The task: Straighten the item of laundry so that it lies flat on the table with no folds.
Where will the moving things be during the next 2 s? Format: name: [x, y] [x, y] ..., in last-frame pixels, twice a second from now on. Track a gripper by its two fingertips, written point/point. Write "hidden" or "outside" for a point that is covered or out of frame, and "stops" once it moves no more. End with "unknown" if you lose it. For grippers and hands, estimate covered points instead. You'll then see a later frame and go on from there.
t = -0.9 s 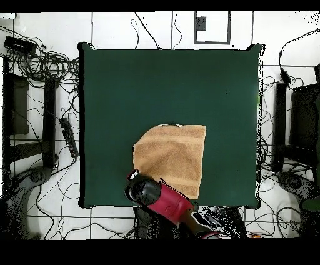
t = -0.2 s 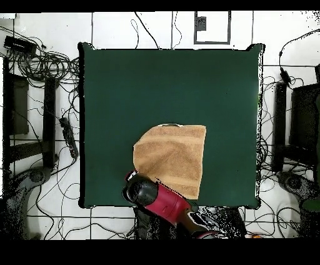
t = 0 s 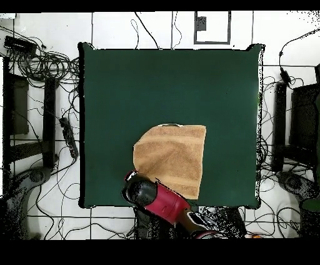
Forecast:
gripper: [136, 176]/[143, 183] [135, 176]/[142, 182] [136, 170]/[144, 176] [142, 155]/[151, 159] [146, 142]/[155, 146]

